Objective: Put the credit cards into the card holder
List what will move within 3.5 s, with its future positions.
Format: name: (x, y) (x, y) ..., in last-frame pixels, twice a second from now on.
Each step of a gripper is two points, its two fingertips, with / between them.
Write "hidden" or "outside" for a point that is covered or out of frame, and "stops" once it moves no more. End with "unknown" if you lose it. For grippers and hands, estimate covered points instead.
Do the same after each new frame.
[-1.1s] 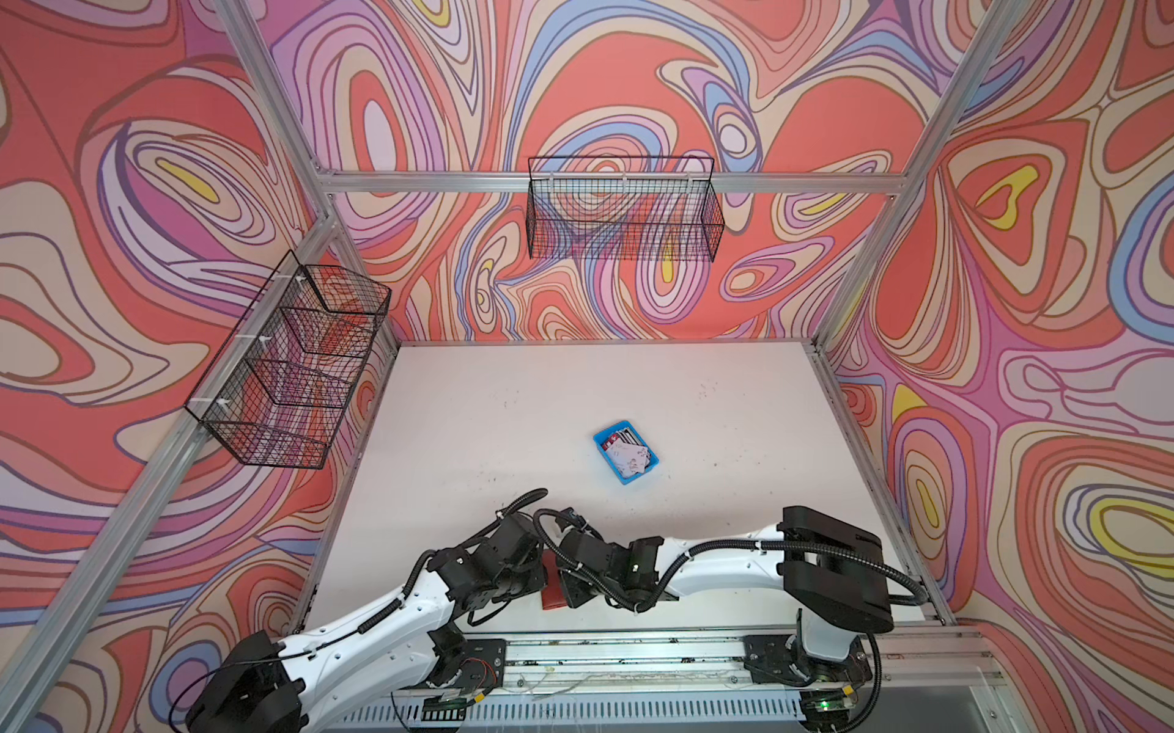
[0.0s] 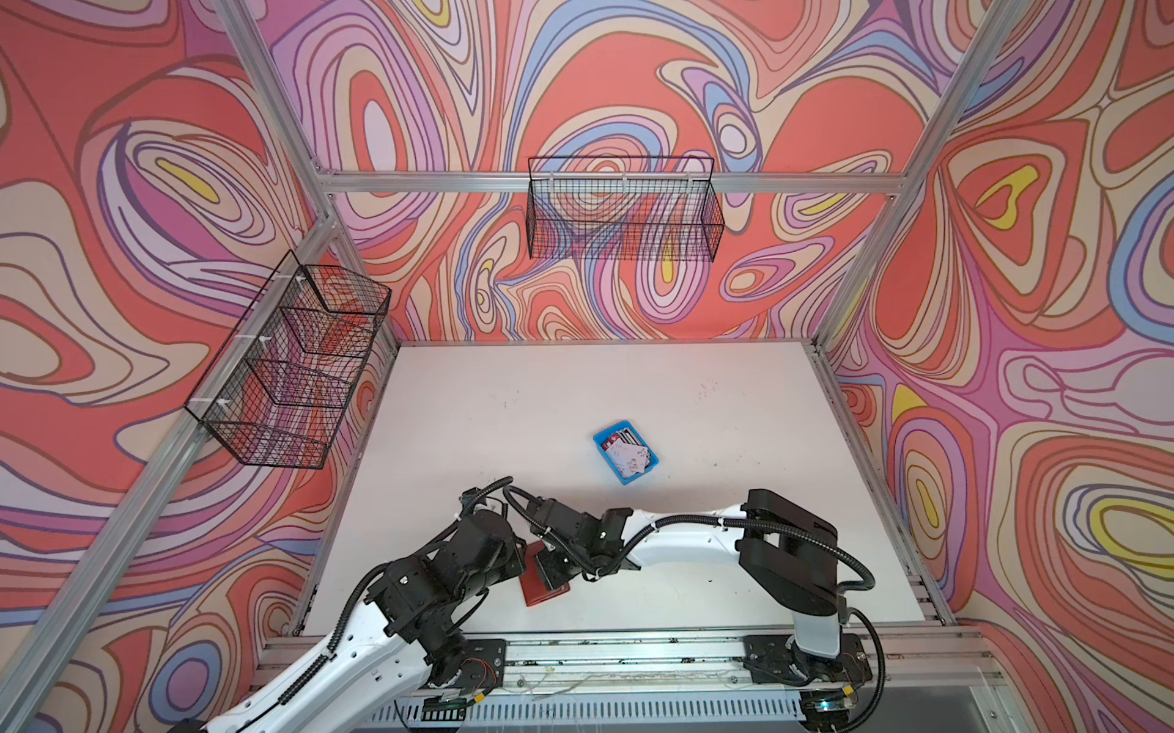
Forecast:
robot's left gripper: (516, 547)/(526, 543) (488, 535)/(498, 530) (473, 528)/(491, 521) (466, 500)/(515, 491) (462, 455)/(513, 455) (423, 469)/(470, 460) (440, 452)/(485, 447) (439, 446)/(484, 441)
robot's right gripper: (542, 572)/(542, 572) (541, 573)/(541, 573) (534, 565)/(539, 562) (543, 459)/(578, 445) (746, 412)/(792, 431) (755, 429)/(802, 445) (753, 429)/(798, 440) (753, 425)/(797, 435)

